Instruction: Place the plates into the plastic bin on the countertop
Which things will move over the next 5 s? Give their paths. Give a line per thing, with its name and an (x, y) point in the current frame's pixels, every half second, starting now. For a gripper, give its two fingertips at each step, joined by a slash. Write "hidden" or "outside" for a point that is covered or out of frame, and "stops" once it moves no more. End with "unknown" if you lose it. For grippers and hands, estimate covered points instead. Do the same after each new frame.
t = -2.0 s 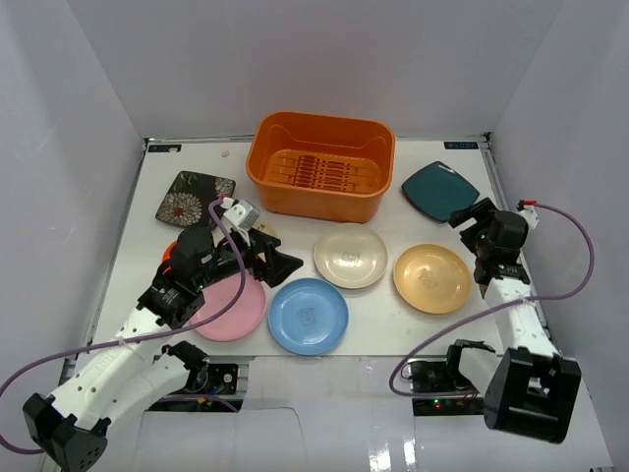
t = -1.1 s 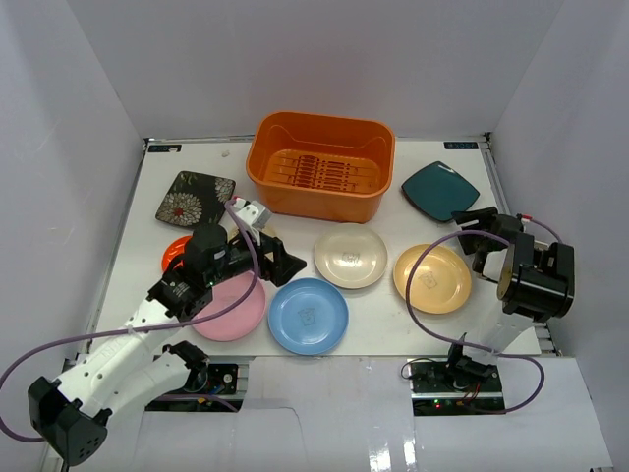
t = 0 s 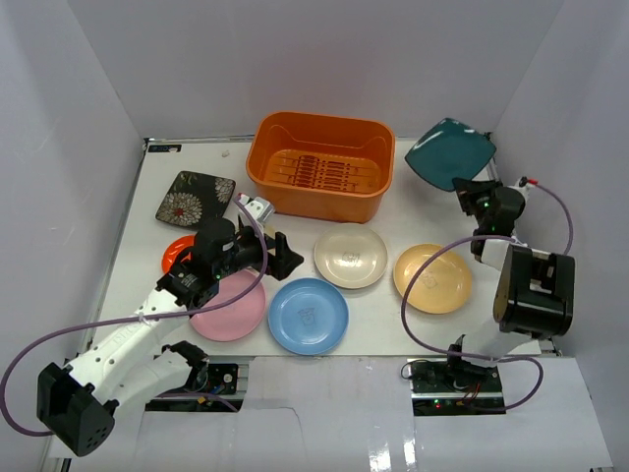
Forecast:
teal square plate: (450, 154) (355, 82) (317, 149) (307, 167) (303, 173) stops
black floral square plate: (196, 201) (196, 201) (196, 201) (196, 201) (196, 201) (198, 201) (198, 200) (196, 193) (197, 164) (237, 147) (258, 155)
robot's left gripper: (279, 243)/(303, 258) (264, 231)/(292, 243) (243, 227)/(274, 230) (243, 220)/(275, 220) (205, 200)/(231, 184) (173, 232)/(179, 209) (168, 221)/(172, 205) (172, 213)/(172, 213) (147, 173)/(147, 173) (197, 158)/(197, 158) (223, 166)/(223, 162)
robot's right gripper: (455, 179)/(455, 179) (384, 103)/(384, 103) (335, 159)/(335, 159) (328, 157)/(337, 163) (323, 159)/(341, 165) (304, 187)/(319, 184) (302, 201)/(316, 196) (298, 203)/(312, 198) (286, 192)/(304, 186) (265, 159)/(285, 155) (287, 157)/(288, 157)

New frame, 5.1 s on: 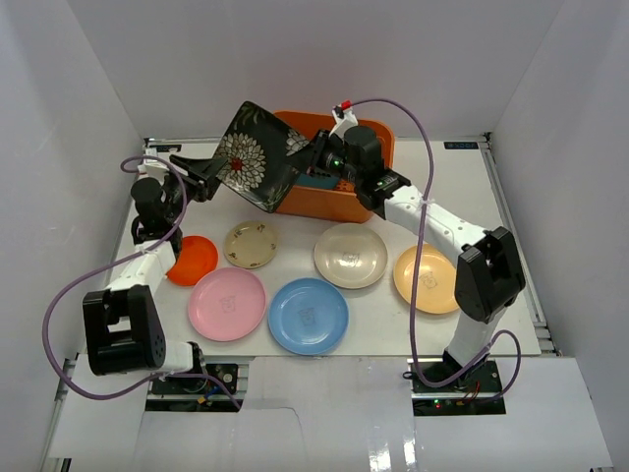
black floral square plate: (260, 156) (325, 116) (323, 146) (312, 160) (309, 169) stops
blue round plate: (308, 316) (308, 316) (308, 316) (308, 316) (308, 316) (308, 316) (308, 316) (310, 316) (326, 294) (336, 153) (324, 157)
yellow round plate: (432, 278) (432, 278) (432, 278) (432, 278) (432, 278) (432, 278) (432, 278) (432, 278) (437, 282) (434, 274) (421, 195)
robot's left gripper: (225, 170)/(225, 158) (260, 176)/(276, 167) (269, 227)/(293, 231) (273, 236)/(299, 241) (272, 244)/(300, 247) (267, 267)/(291, 271) (271, 287)/(295, 293) (283, 292)/(287, 293) (293, 275)/(293, 275) (299, 150)/(299, 150) (291, 154)/(291, 154)
robot's right gripper: (289, 157)/(290, 158) (349, 121)/(350, 122) (347, 142)/(349, 143) (333, 166)/(336, 167) (327, 152)/(351, 156) (354, 158)/(374, 155) (393, 262)/(412, 261) (391, 287)/(404, 287) (400, 280)/(401, 280) (404, 261)/(404, 261) (397, 196)/(397, 196)

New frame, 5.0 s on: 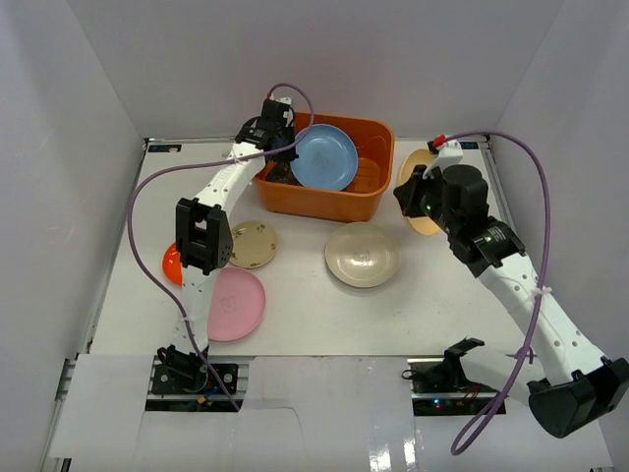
blue round plate: (323, 157) (314, 167) hidden hidden hidden hidden hidden hidden hidden hidden hidden
yellow round plate: (421, 192) (359, 136) (314, 157) (311, 167) (313, 167) (313, 167) (313, 167) (313, 167) (313, 167) hidden hidden
pink round plate: (227, 304) (227, 304) (227, 304) (227, 304) (225, 309) (223, 317) (274, 232) (312, 133) (313, 148) (313, 167) (313, 167)
cream round plate: (362, 255) (362, 255) (362, 255) (362, 255) (361, 256) (361, 260) (371, 264) (387, 275) (388, 271) (380, 232) (343, 146)
robot's left gripper: (290, 156)/(291, 156) (265, 161)/(292, 157) (216, 201)/(245, 194) (246, 284)/(270, 282) (253, 318)/(270, 319) (260, 331)/(260, 331) (301, 237)/(301, 237) (343, 139)/(343, 139) (341, 158)/(343, 159) (318, 139)/(348, 147) (209, 202)/(244, 197)
robot's right gripper: (395, 190)/(395, 190) (334, 131)/(334, 131) (285, 170)/(286, 170) (297, 174)/(312, 165) (340, 284)/(351, 275) (341, 288)/(344, 286) (348, 275)/(348, 275) (362, 286)/(362, 286) (364, 286)/(364, 286) (358, 242)/(358, 242) (304, 168)/(304, 168)

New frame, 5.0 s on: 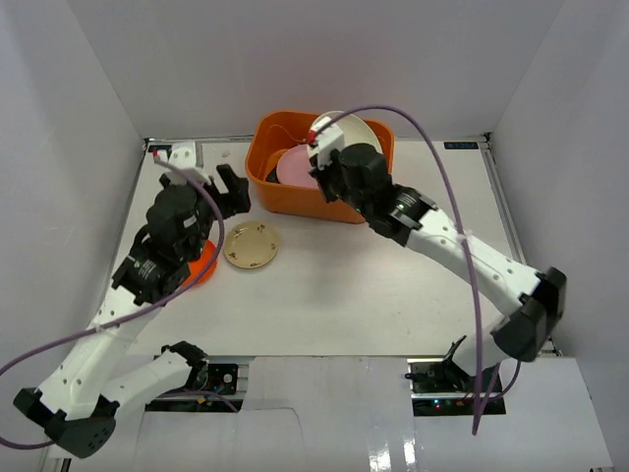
cream round plate: (347, 146) (306, 146) (313, 159) (313, 164) stops
small beige patterned plate: (251, 244) (251, 244) (251, 244) (251, 244) (251, 244) (248, 246) (266, 230) (288, 163) (305, 165) (316, 166) (316, 166)
small orange plate: (190, 260) (190, 260) (190, 260) (190, 260) (190, 260) (190, 260) (192, 257) (223, 246) (255, 235) (283, 210) (304, 163)
robot's left gripper: (212, 183)/(248, 179) (204, 266)/(236, 256) (199, 285)/(225, 266) (192, 296)/(206, 272) (188, 297)/(196, 274) (190, 288)/(195, 272) (194, 282)/(196, 274) (201, 273)/(201, 273) (228, 256)/(228, 256) (252, 193)/(252, 193) (283, 145)/(283, 145)
robot's right gripper: (314, 173)/(314, 173) (283, 165)/(283, 165) (284, 177)/(296, 167) (308, 254)/(319, 254) (280, 250)/(290, 255) (272, 247)/(272, 247) (293, 228)/(293, 228) (337, 127)/(337, 127) (331, 157)/(345, 159) (362, 142)/(372, 142) (394, 197)/(394, 197)

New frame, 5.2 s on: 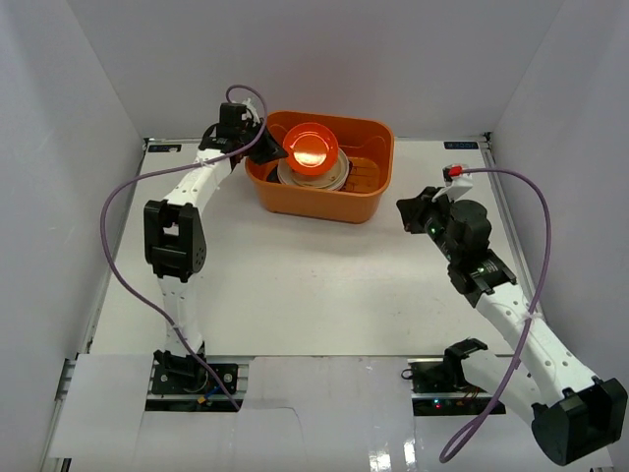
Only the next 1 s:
small orange plate: (311, 148) (319, 167) (319, 167)
robot's left gripper: (287, 154)/(287, 154) (281, 152)/(303, 141) (247, 136)/(272, 144)
robot's right gripper: (399, 201)/(399, 201) (398, 208)/(404, 208) (435, 173)/(468, 173)

